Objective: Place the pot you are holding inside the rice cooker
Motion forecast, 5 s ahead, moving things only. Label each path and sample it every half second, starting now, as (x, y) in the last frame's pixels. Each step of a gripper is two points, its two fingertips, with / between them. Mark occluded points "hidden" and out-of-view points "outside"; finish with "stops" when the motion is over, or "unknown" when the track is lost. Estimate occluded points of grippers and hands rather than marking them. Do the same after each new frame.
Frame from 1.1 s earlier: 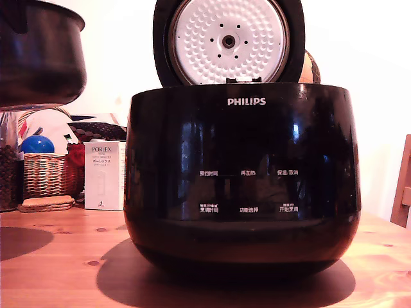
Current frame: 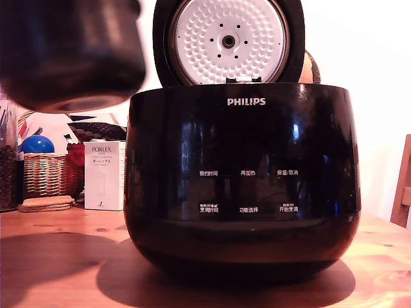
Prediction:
black inner pot: (67, 45) (127, 5) (187, 12) (222, 37) (232, 53) (233, 61) (232, 73) (231, 85) (233, 107) (234, 110) (238, 136)
black robot gripper: outside outside outside outside (237, 22)/(233, 17) (243, 34)/(238, 28) (248, 49)/(243, 43) (254, 64)/(248, 57) (259, 85)/(253, 78) (265, 89)/(259, 82) (274, 85)/(265, 81)

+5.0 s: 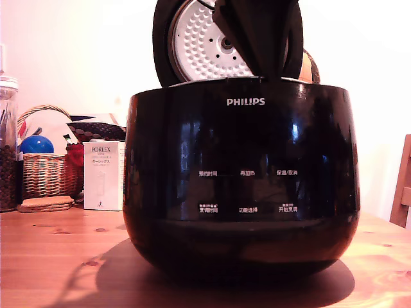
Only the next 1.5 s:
black robot gripper: (274, 85)/(265, 81) (289, 81)/(270, 76) outside outside

